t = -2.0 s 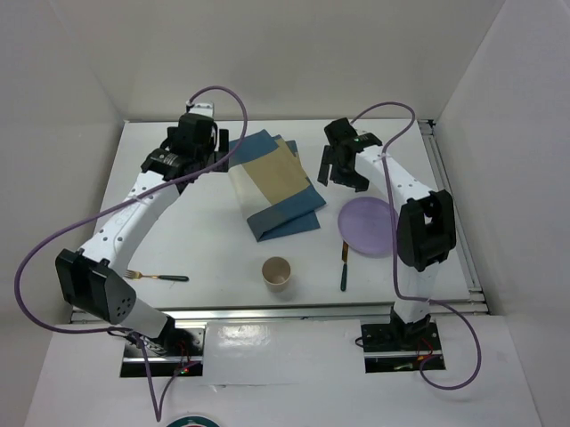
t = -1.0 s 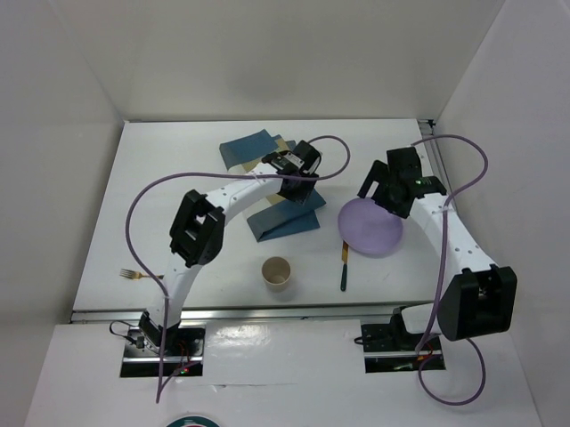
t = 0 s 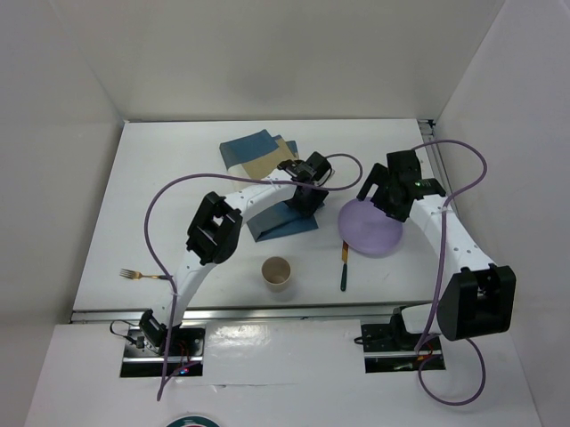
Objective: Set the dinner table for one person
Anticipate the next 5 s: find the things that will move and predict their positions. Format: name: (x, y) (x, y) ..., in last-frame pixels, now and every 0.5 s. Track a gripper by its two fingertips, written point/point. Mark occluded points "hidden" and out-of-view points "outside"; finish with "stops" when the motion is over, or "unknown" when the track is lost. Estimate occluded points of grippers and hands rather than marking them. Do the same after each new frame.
blue and tan striped placemat: (273, 185) (273, 186) (273, 189) (267, 195) (263, 195) (259, 187) (255, 181) (244, 153) (238, 144) (265, 119) (271, 131)
robot's left gripper: (290, 206)/(306, 217) (295, 209)/(302, 214) (295, 196)/(295, 196) (238, 190)/(239, 190) (238, 189)/(239, 189) (239, 159)/(240, 159) (231, 158)/(231, 158) (192, 117)/(192, 116) (185, 83)/(185, 82) (210, 68)/(211, 68) (207, 133)/(210, 128)
robot's right gripper: (362, 198)/(388, 213) (362, 198)/(388, 213) (340, 204)/(365, 215) (301, 233)/(321, 247) (286, 237)/(302, 255) (281, 228)/(293, 247) (292, 229)/(292, 229) (304, 153)/(304, 153) (319, 113)/(319, 113) (340, 75)/(340, 75) (333, 111)/(333, 111)

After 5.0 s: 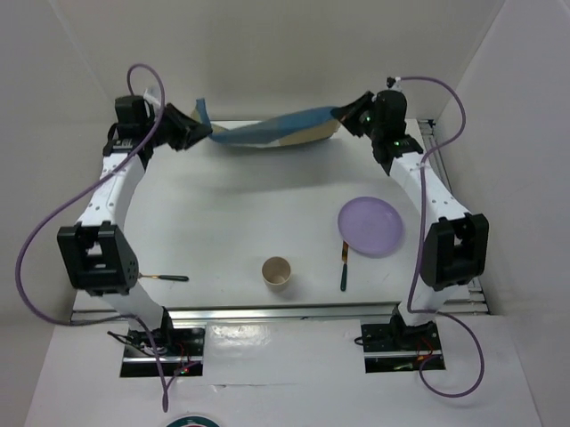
blue and tan striped placemat: (271, 131) (266, 174) (265, 175) (264, 183) (262, 201) stops
robot's left gripper: (207, 133)/(211, 128) (173, 190)/(186, 176) (209, 183)/(217, 179) (216, 204)/(224, 201) (203, 236)/(212, 232) (194, 163)/(213, 157) (199, 167)/(216, 163) (204, 169)/(209, 168) (203, 168)/(204, 168) (198, 148)/(199, 148) (196, 170)/(211, 165)
robot's right gripper: (333, 111)/(333, 111) (319, 197)/(336, 206) (315, 179)/(315, 179) (304, 205)/(304, 205) (306, 233)/(306, 233) (324, 168)/(331, 171) (338, 171)/(348, 176) (335, 177)/(343, 181) (339, 178)/(339, 178) (340, 168)/(340, 168) (338, 168)/(338, 168)

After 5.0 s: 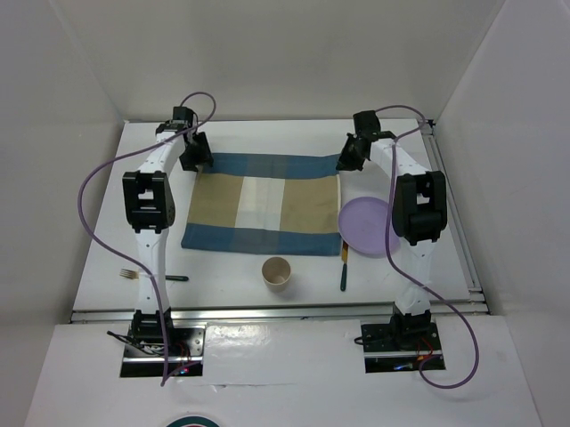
robot's left gripper: (196, 170)/(211, 165) (201, 170)/(208, 168) (202, 174)/(210, 172) (197, 169)/(209, 165) (200, 174)/(210, 170) (203, 172)/(204, 172) (200, 159)/(200, 159) (193, 156)/(194, 156) (190, 158)/(199, 155) (195, 177)/(206, 174) (202, 176)/(202, 176)
robot's right gripper: (338, 168)/(338, 168) (338, 168)/(338, 168) (337, 168)/(337, 168) (337, 168)/(337, 168) (337, 168)/(337, 168) (337, 168)/(337, 168) (337, 168)/(337, 168) (333, 165)/(333, 165) (331, 154)/(331, 154) stops

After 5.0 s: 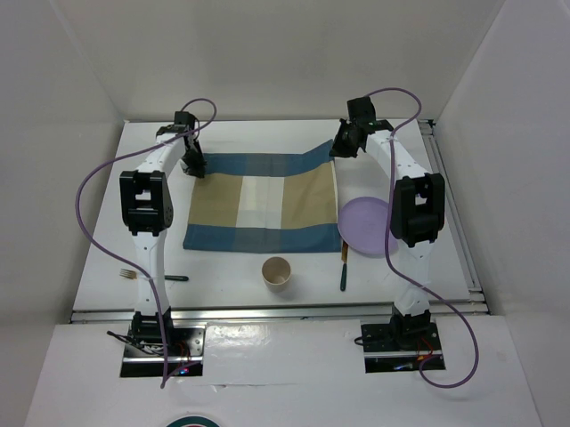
robot's left gripper: (202, 176)/(202, 176) (198, 165)/(198, 164) (193, 160)/(193, 159) (195, 177)/(206, 173) (202, 179)/(204, 179) (202, 178)/(203, 178) (197, 166)/(198, 166) (190, 164)/(191, 164) (181, 176)/(199, 168) (202, 207)/(202, 207) (211, 217)/(211, 217)
robot's right gripper: (332, 154)/(332, 154) (332, 154)/(332, 154) (331, 151)/(331, 151) (329, 152)/(329, 152) (329, 152)/(329, 152) (329, 152)/(329, 152) (327, 151)/(327, 151) (324, 148)/(325, 148) (321, 161)/(335, 166) (317, 198)/(317, 198) (323, 205)/(323, 205)

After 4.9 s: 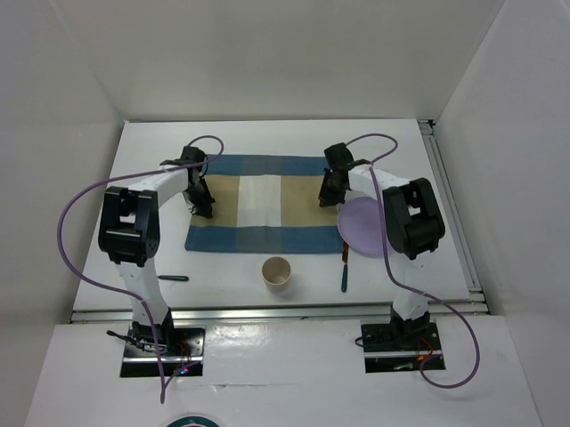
purple plate: (370, 226) (370, 226) (370, 226) (369, 224) (362, 201) (283, 178) (262, 197) stops
gold fork with green handle: (154, 277) (154, 277) (154, 277) (154, 277) (154, 277) (154, 277) (154, 277) (154, 277) (156, 268) (180, 202) (205, 202)
robot's left gripper: (210, 216)/(210, 216) (204, 221)/(216, 217) (198, 199)/(226, 190) (204, 203)/(232, 196) (202, 195)/(230, 188) (178, 203)/(206, 191) (149, 253)/(174, 233) (163, 285)/(180, 264) (175, 278)/(179, 273) (179, 217)/(184, 214) (205, 218)/(211, 217)
robot's right gripper: (322, 205)/(322, 205) (324, 182)/(335, 186) (379, 230)/(399, 248) (373, 241)/(386, 257) (387, 226)/(387, 226) (315, 189)/(315, 189) (287, 202)/(293, 204) (281, 192)/(303, 199) (294, 184)/(317, 192) (308, 196)/(332, 203) (347, 208)/(372, 220)

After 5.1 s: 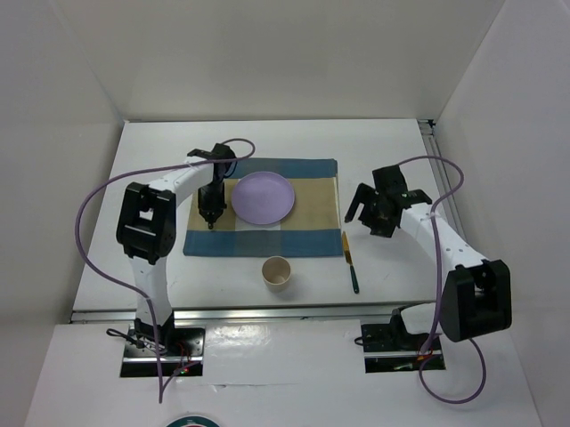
gold knife with green handle: (350, 262) (350, 262) (350, 262) (354, 263) (339, 233) (312, 201) stops
beige cup: (276, 273) (276, 273) (276, 273) (276, 273) (276, 273) (276, 273) (276, 273) (274, 266) (282, 217) (317, 154) (328, 165)
robot's left gripper: (207, 220)/(213, 220) (210, 221)/(216, 222) (199, 216)/(225, 217) (200, 193)/(228, 192) (193, 193)/(223, 190) (182, 192)/(214, 188) (180, 188)/(213, 184) (180, 187)/(212, 183) (179, 188)/(211, 184) (173, 188)/(206, 183) (175, 192)/(208, 187)
robot's right gripper: (347, 220)/(372, 232) (346, 243)/(370, 256) (337, 263)/(358, 271) (348, 274)/(351, 275) (333, 223)/(337, 225) (305, 211)/(317, 213) (280, 219)/(303, 217) (278, 271)/(293, 267) (290, 198)/(291, 198) (330, 159)/(331, 159) (326, 159)/(345, 165)

